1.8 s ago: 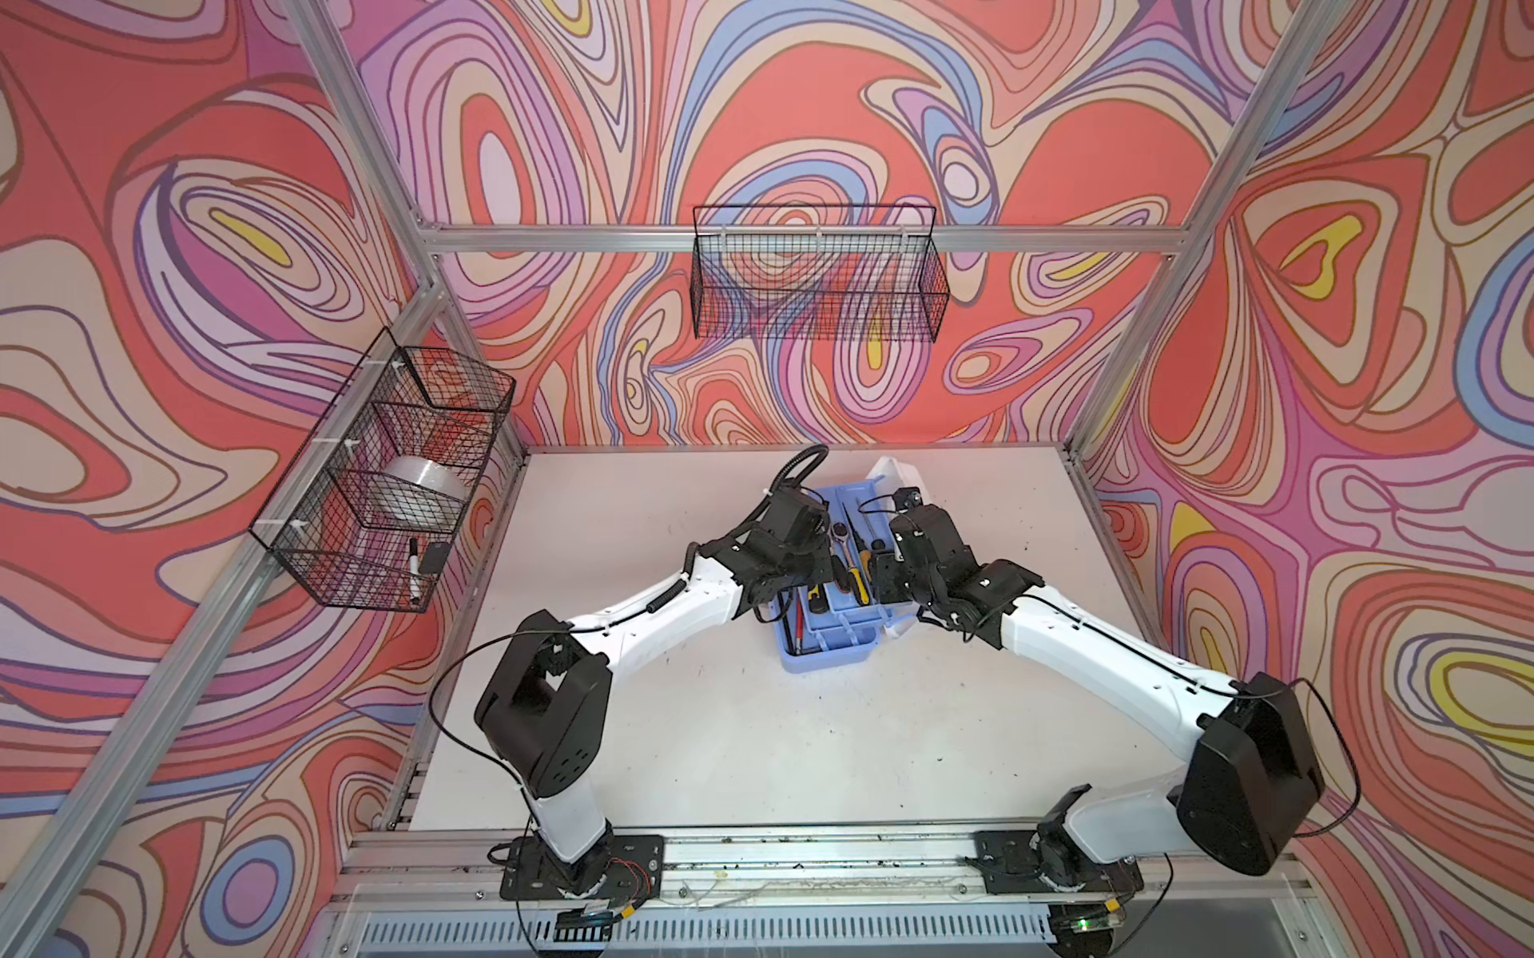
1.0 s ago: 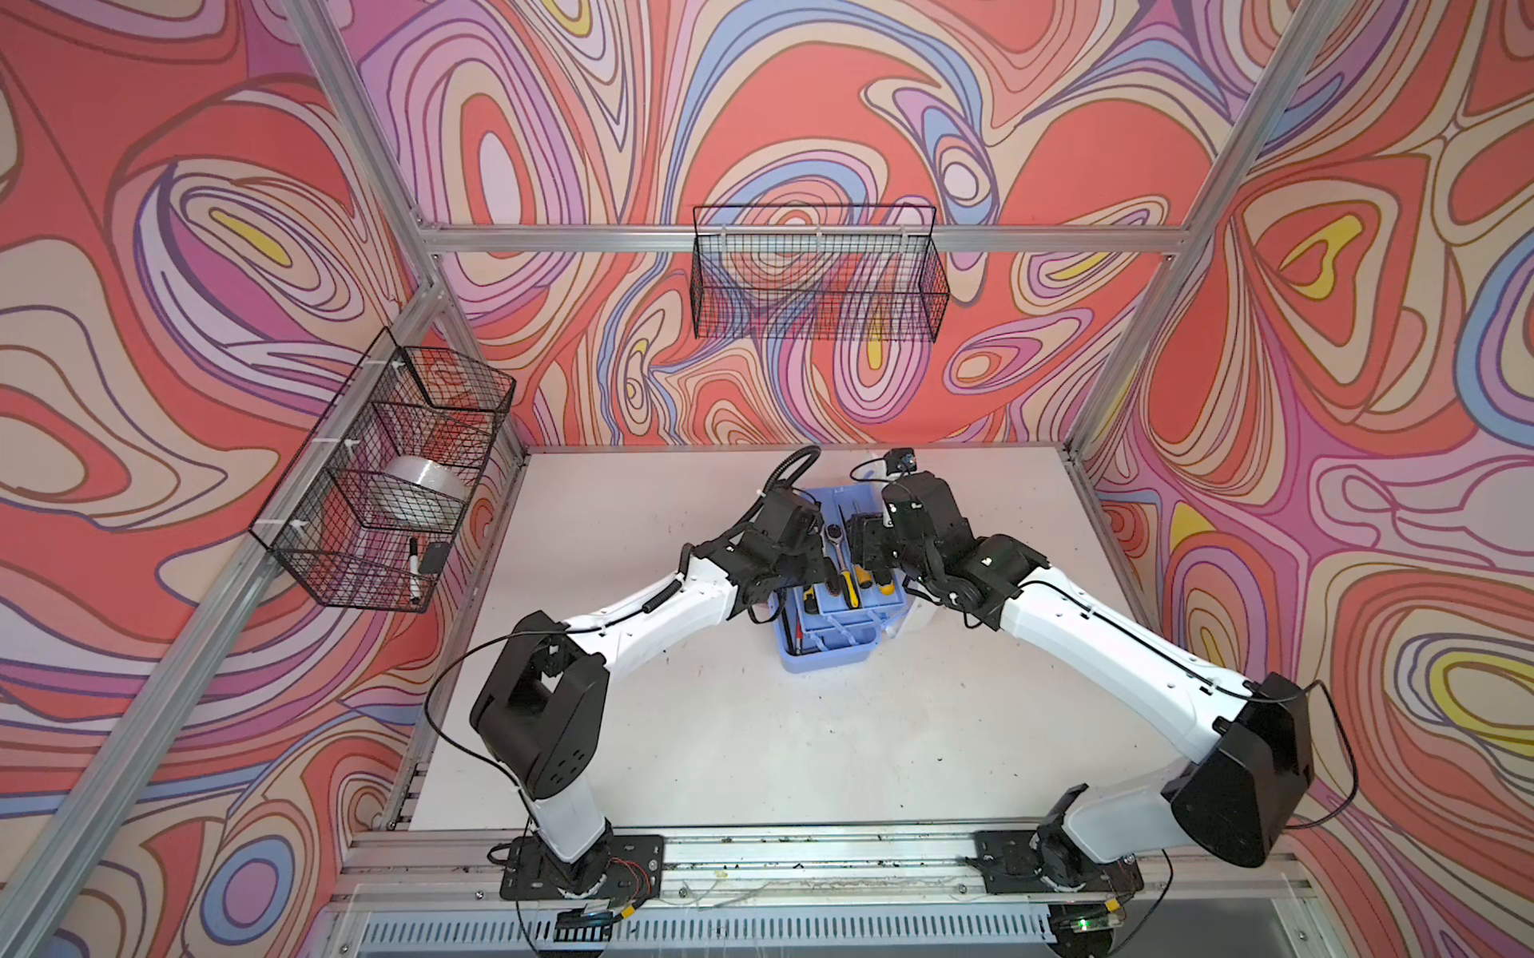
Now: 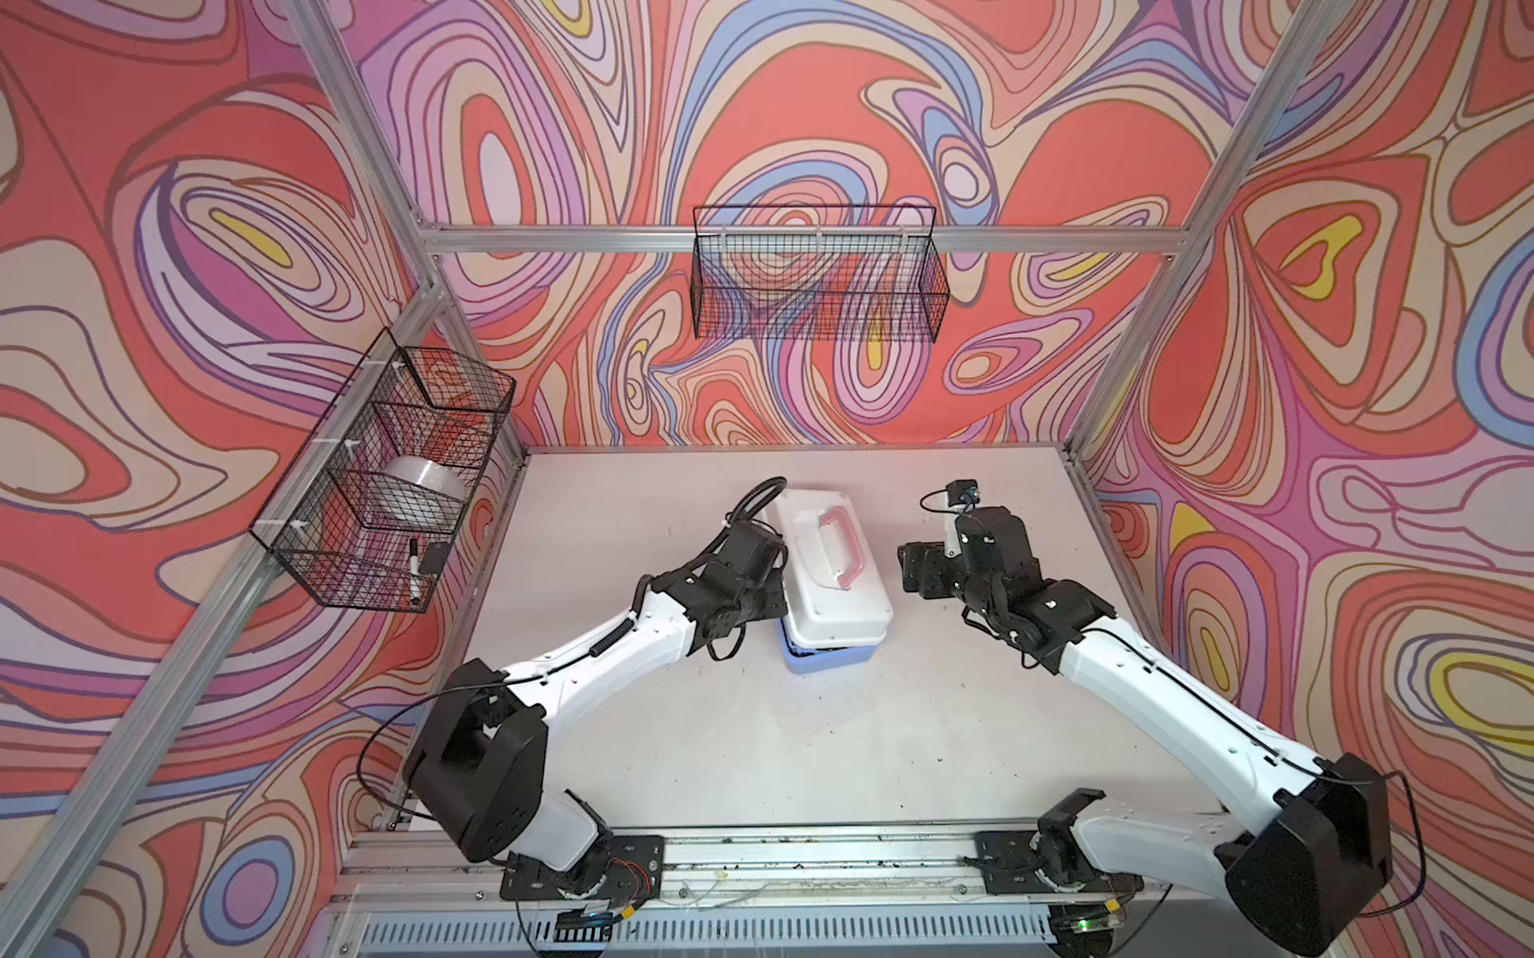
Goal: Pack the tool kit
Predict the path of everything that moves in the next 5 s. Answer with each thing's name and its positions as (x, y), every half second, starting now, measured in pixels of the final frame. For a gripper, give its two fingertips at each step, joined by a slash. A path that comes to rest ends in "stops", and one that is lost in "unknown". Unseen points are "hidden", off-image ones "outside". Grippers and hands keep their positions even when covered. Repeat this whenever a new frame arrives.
robot's left gripper: (760, 592)/(778, 589) (757, 612)/(772, 610) (798, 617)/(812, 616) (786, 626)/(804, 625) (741, 637)/(759, 634) (742, 635)/(760, 633) (744, 636)/(762, 633) (747, 639)/(764, 636) (743, 655)/(764, 655) (746, 660)/(775, 669) (755, 632)/(778, 638)
robot's right gripper: (900, 550)/(951, 547) (889, 548)/(939, 545) (866, 557)/(911, 552) (848, 562)/(889, 556) (826, 566)/(860, 558) (795, 582)/(828, 571) (796, 582)/(832, 570) (795, 586)/(828, 571) (802, 609)/(827, 593) stops

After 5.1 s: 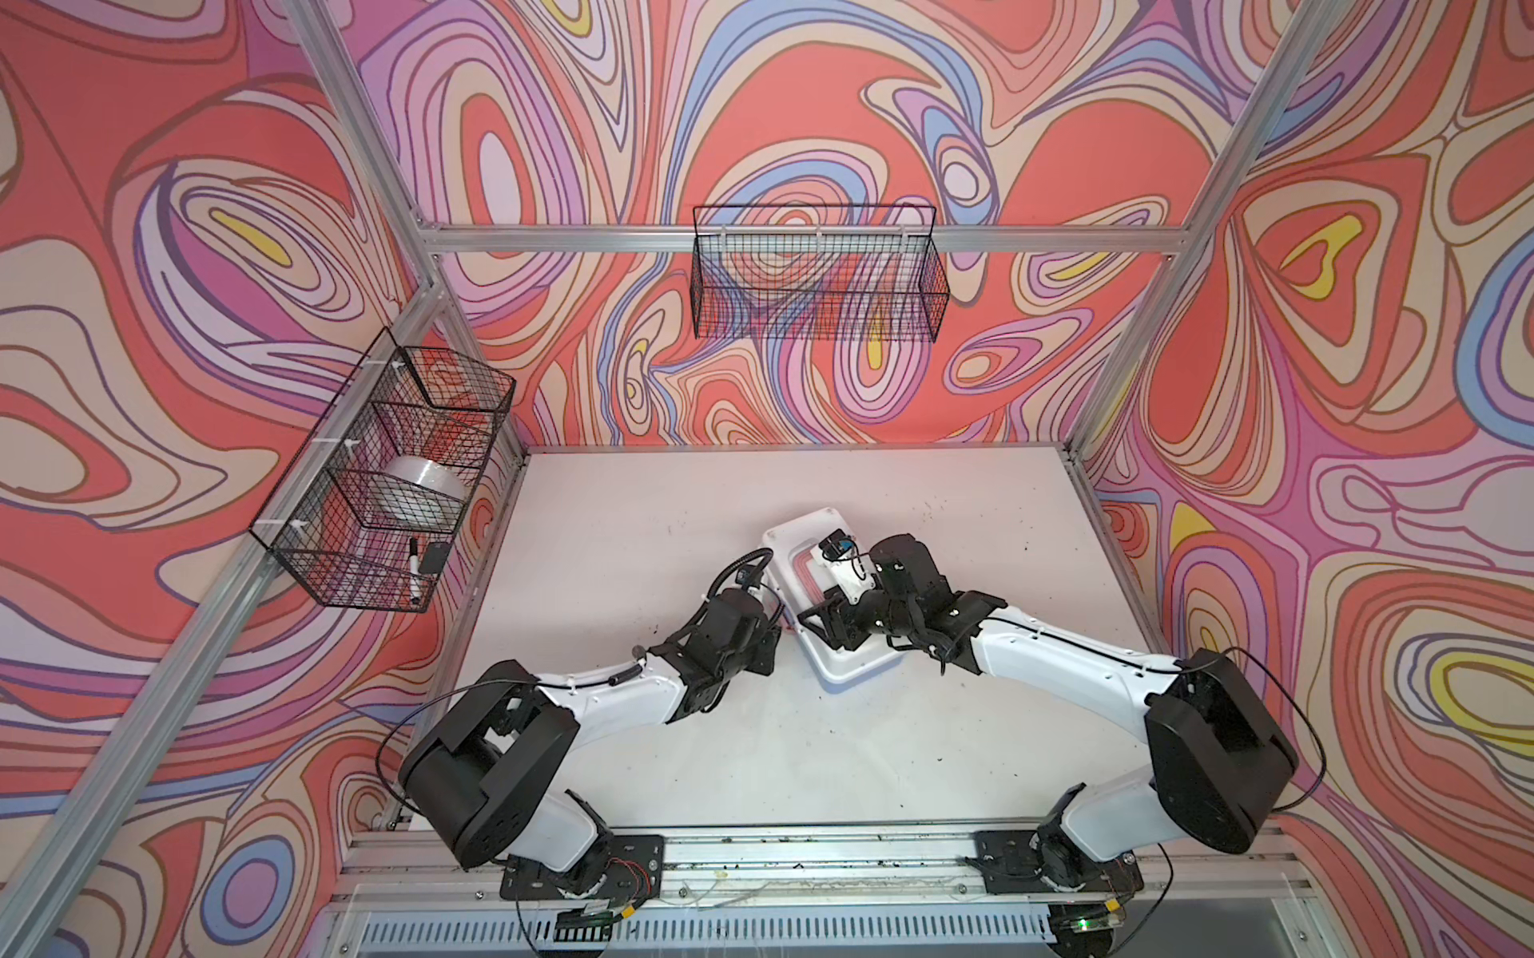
robot's left gripper: (756, 626)/(779, 632) (759, 618)/(782, 623) (752, 626)/(777, 632) (744, 636)/(769, 642) (739, 647)/(763, 653) (742, 648)/(766, 653) (748, 643)/(772, 650) (757, 660)/(783, 673) (762, 649)/(791, 664) stops
robot's right gripper: (800, 621)/(823, 601) (800, 621)/(824, 600) (798, 619)/(828, 596) (790, 605)/(824, 582) (817, 587)/(858, 566) (839, 580)/(881, 559) (840, 582)/(874, 558) (835, 586)/(858, 558) (828, 586)/(855, 555) (842, 582)/(876, 554) (838, 576)/(866, 547)

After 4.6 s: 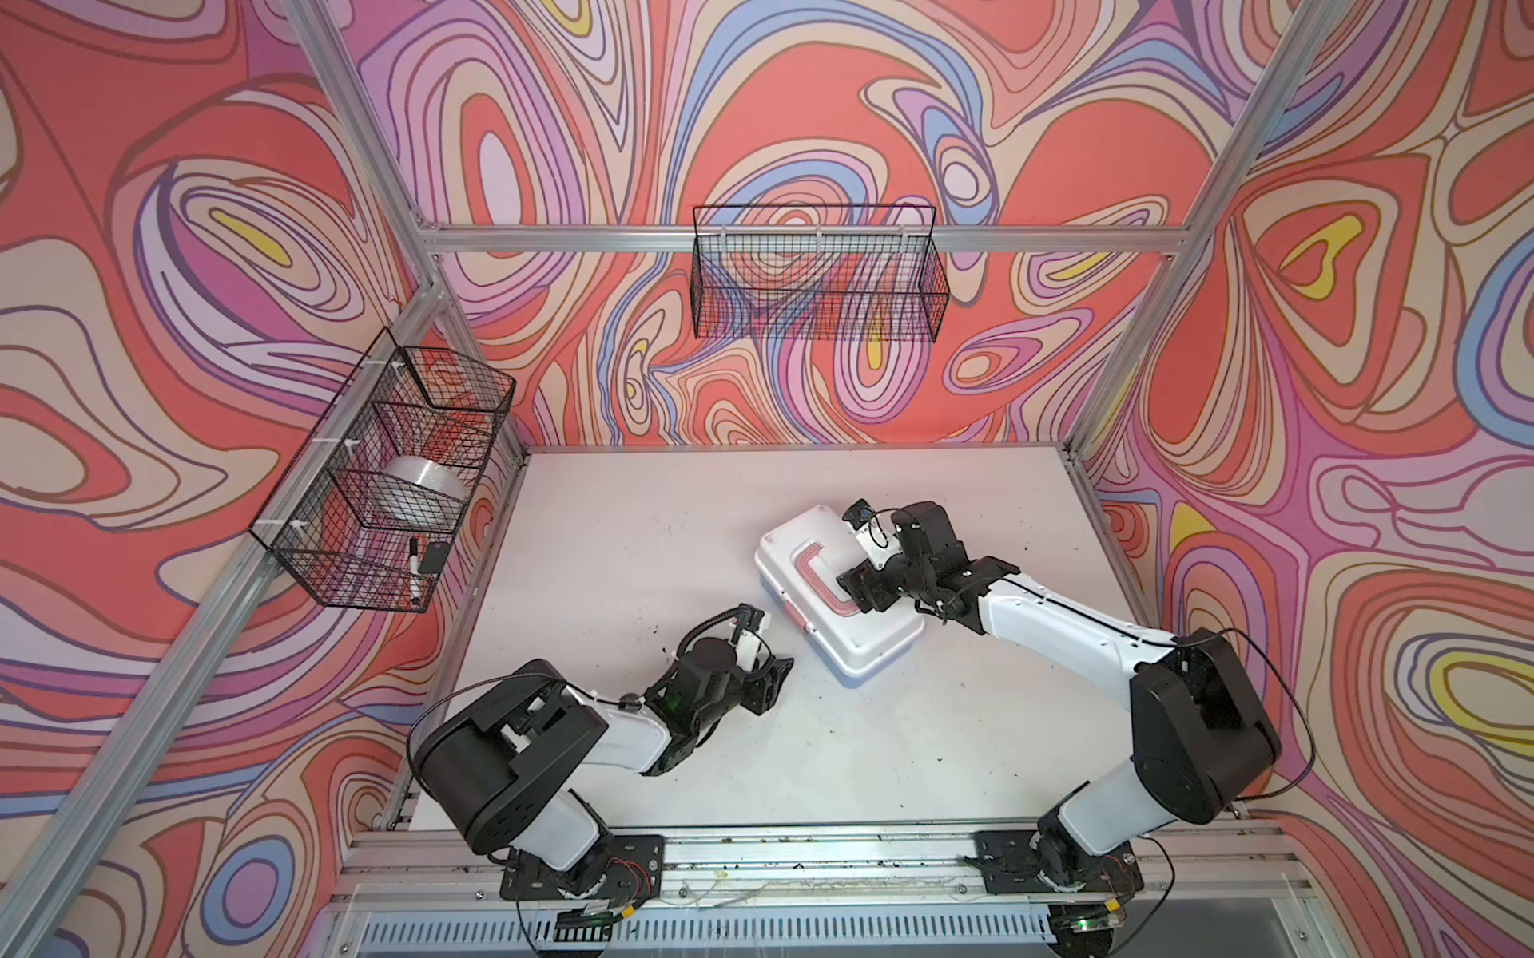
robot's right gripper: (841, 581)/(875, 554) (836, 574)/(862, 545) (827, 578)/(852, 547) (841, 575)/(872, 546) (833, 569)/(859, 540) (830, 570)/(852, 537) (830, 567)/(860, 536) (824, 565)/(848, 536) (819, 579)/(840, 548) stops

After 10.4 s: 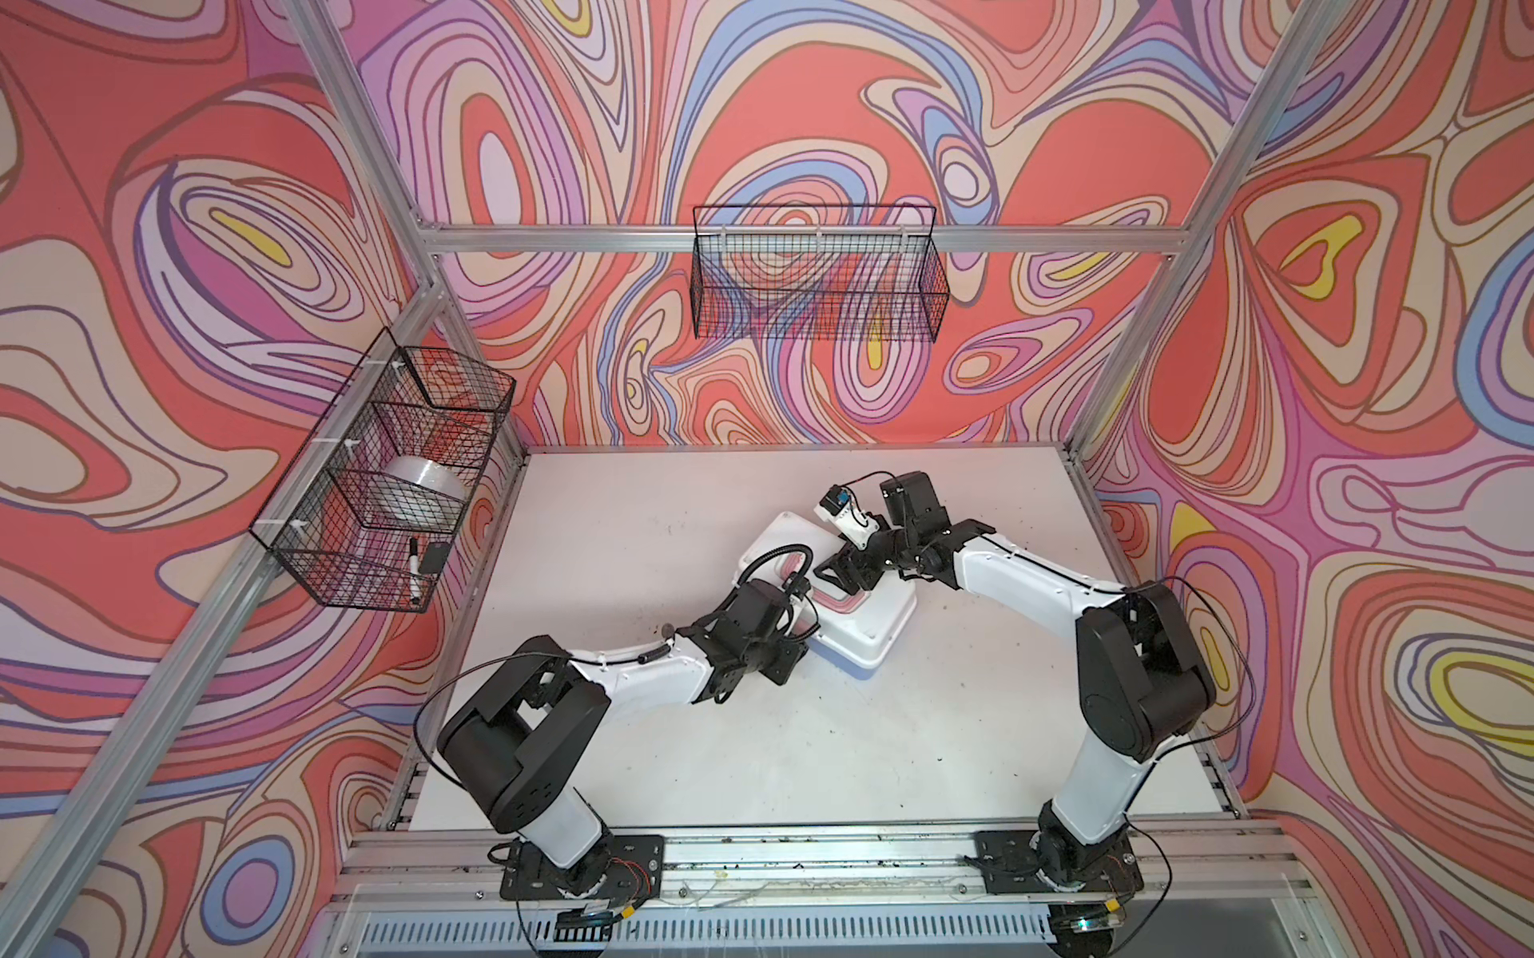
robot's left gripper: (782, 632)/(803, 646) (784, 629)/(804, 643) (784, 627)/(799, 637) (774, 622)/(798, 637) (763, 612)/(797, 631) (751, 583)/(799, 602) (727, 570)/(785, 586) (686, 580)/(748, 587) (642, 596)/(707, 595) (541, 605)/(605, 582) (573, 591)/(630, 584)
robot's right gripper: (818, 580)/(839, 551) (817, 579)/(839, 550) (816, 577)/(839, 548) (816, 574)/(838, 546) (816, 568)/(842, 541) (831, 567)/(867, 543) (891, 530)/(939, 512) (945, 557)/(1001, 553) (967, 561)/(1022, 564) stops

